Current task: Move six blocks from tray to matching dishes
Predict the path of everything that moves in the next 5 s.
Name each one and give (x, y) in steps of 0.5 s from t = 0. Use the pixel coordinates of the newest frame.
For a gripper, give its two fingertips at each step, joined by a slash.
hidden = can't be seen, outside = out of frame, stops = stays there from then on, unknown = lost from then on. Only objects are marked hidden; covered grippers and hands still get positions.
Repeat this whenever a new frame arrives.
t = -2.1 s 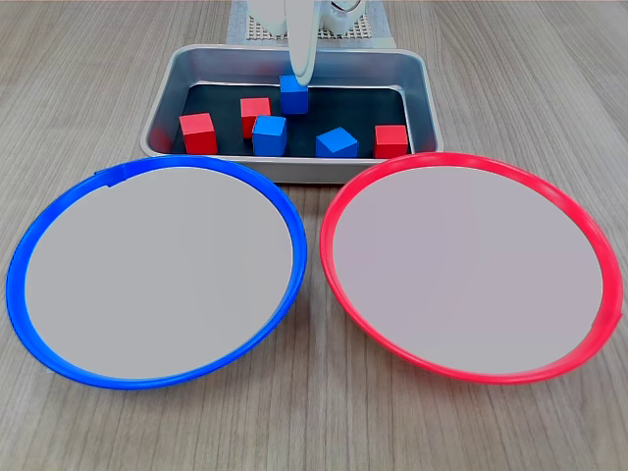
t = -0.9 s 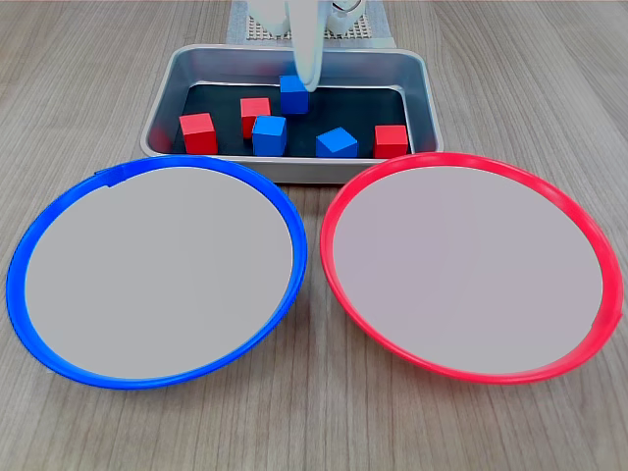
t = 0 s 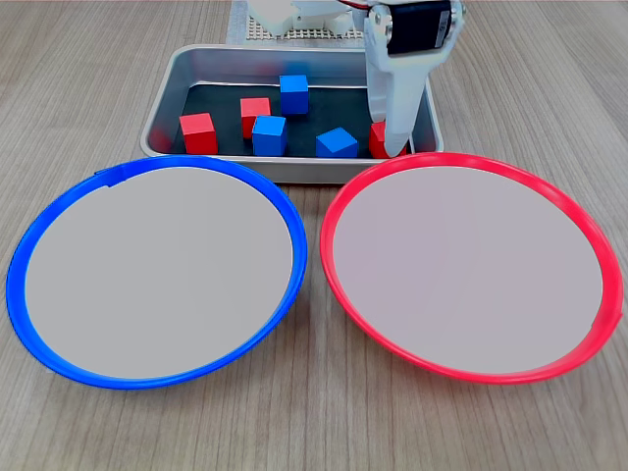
red block: (388, 141) (397, 131) (466, 268) (455, 316) stops
blue block: (337, 146) (337, 146) (337, 146) (337, 146) (337, 146) (289, 113) (171, 245) (185, 308) stops
blue block: (269, 136) (269, 136) (269, 136) (269, 136) (269, 136) (269, 136) (269, 136) (269, 137) (269, 137) (235, 155) (193, 178)
white robot gripper: (394, 155)/(380, 123) (403, 149)/(388, 106) (463, 217)/(431, 175) (352, 95)/(335, 81) (351, 157)/(307, 124) (294, 136)/(278, 100) (161, 225)/(178, 186) (211, 114)/(216, 99) (255, 134)/(271, 93) (223, 163)/(246, 118) (172, 193)/(201, 149)

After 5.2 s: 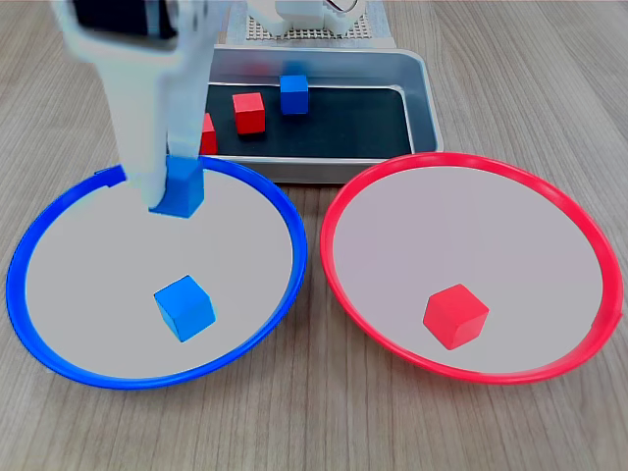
blue block: (177, 186) (170, 211) (163, 236) (157, 255) stops
red block: (198, 134) (198, 135) (198, 135) (222, 141) (348, 167) (439, 208) (476, 271) (491, 295) stops
red block: (249, 113) (249, 113) (249, 113) (249, 113) (249, 113) (249, 113) (249, 113) (249, 113) (249, 114) (307, 157) (379, 212)
white robot gripper: (152, 205)/(182, 162) (172, 187)/(188, 147) (193, 168)/(194, 132) (236, 159)/(223, 124) (371, 189)/(344, 147) (411, 180)/(383, 140) (310, 111)/(297, 90) (265, 107)/(247, 76) (253, 130)/(238, 98) (265, 112)/(252, 88) (284, 84)/(271, 68)

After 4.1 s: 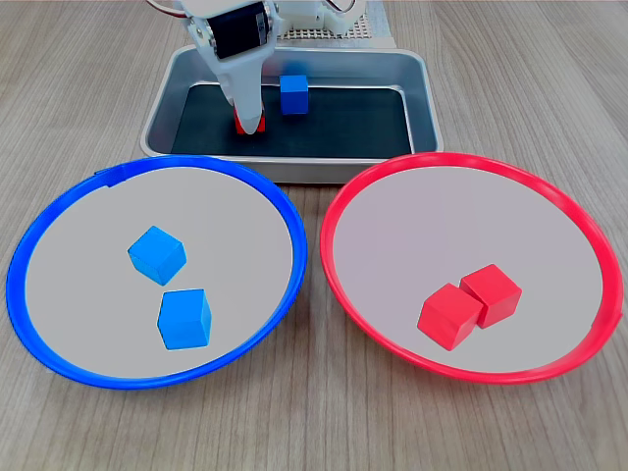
blue block: (185, 319) (185, 319) (185, 319) (185, 319) (185, 319) (185, 319) (185, 319) (180, 320) (172, 323) stops
red block: (249, 114) (321, 168) (394, 222) (451, 266) stops
blue block: (293, 94) (293, 94) (293, 94) (293, 94) (294, 95) (294, 95) (260, 96) (218, 149) (205, 257) stops
white robot gripper: (250, 133)/(237, 103) (269, 106)/(256, 84) (287, 79)/(275, 64) (302, 61)/(289, 52) (299, 84)/(287, 66) (296, 106)/(285, 80) (247, 111)/(252, 81) (192, 150)/(210, 119) (198, 194)/(210, 171) (284, 37)/(289, 47) (291, 78)/(296, 84)

